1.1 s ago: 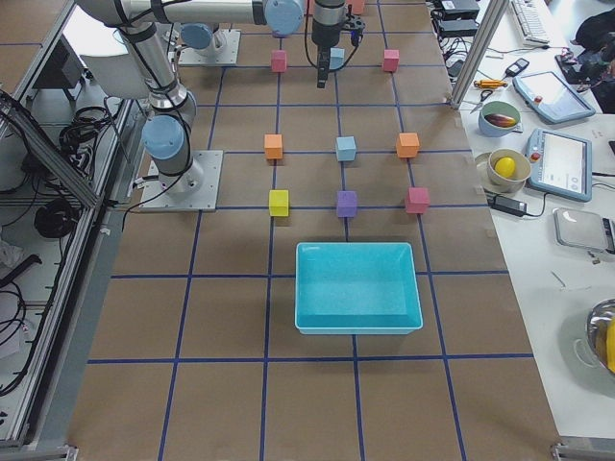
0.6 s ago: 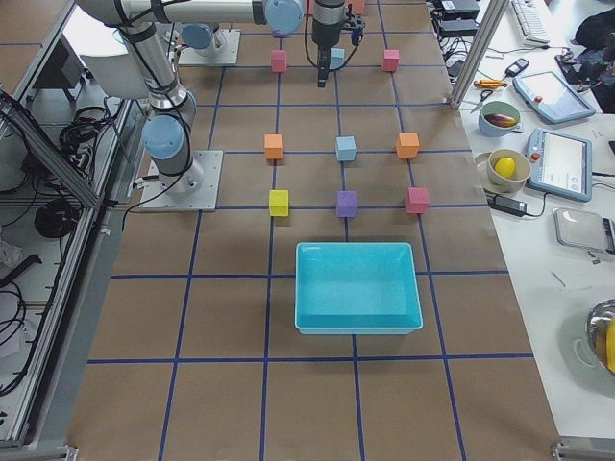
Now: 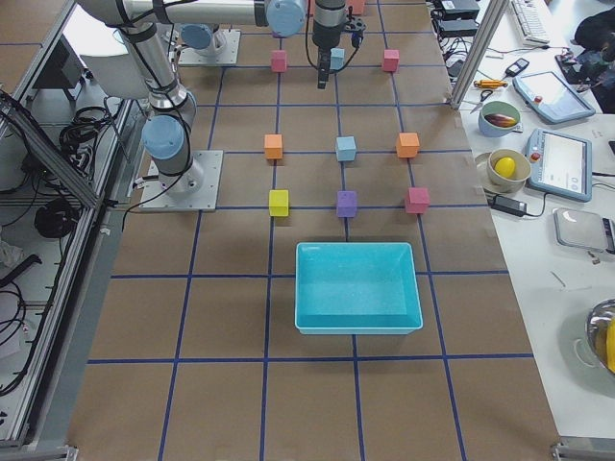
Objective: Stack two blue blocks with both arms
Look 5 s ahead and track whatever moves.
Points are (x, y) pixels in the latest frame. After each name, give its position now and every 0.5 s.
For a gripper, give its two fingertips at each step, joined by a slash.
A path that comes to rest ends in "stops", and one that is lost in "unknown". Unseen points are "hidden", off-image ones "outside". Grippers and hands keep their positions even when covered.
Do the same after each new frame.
light blue block: (346, 148) (346, 148) (346, 148) (346, 148) (346, 148) (349, 145) (353, 141) (357, 121) (358, 101) (355, 100) (351, 100)
left gripper: (322, 88)/(322, 78) (338, 109)/(338, 97) (348, 129)/(348, 117) (356, 147)/(355, 134) (351, 154)/(350, 140) (353, 150)/(352, 138) (355, 146)/(354, 135) (358, 125)/(357, 115) (360, 105)/(359, 95) (356, 105)/(355, 95) (353, 104)/(352, 94)
right gripper: outside outside outside (329, 26)/(329, 17) (332, 45)/(332, 36) (334, 52)/(334, 43) (336, 59)/(336, 50) (337, 62)/(337, 53) (338, 61)/(338, 53) (339, 58)/(339, 49) (341, 55)/(341, 46)

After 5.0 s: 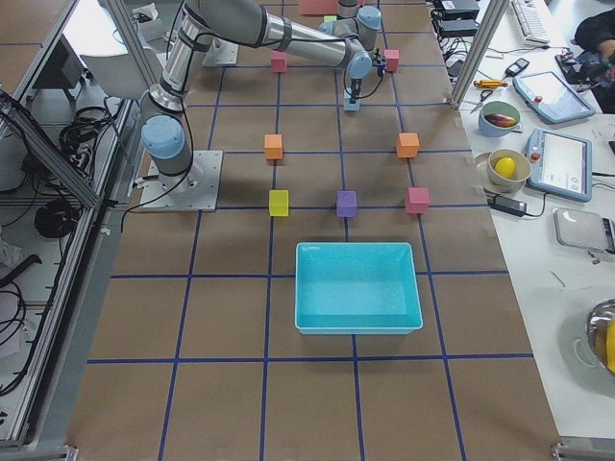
left gripper: (353, 104)/(352, 94) (356, 102)/(355, 92) (359, 100)/(358, 89) (360, 99)/(359, 87) (352, 98)/(351, 87) (343, 97)/(343, 86) (336, 95)/(336, 84) (330, 92)/(330, 81) stops
right gripper: (341, 55)/(341, 46) (343, 53)/(343, 45) (346, 52)/(346, 43) (348, 53)/(348, 44) (353, 66)/(352, 57) (357, 79)/(356, 69) (356, 84)/(355, 75) (354, 89)/(353, 79) (354, 91)/(353, 80) (355, 94)/(354, 80) (350, 75)/(349, 62)

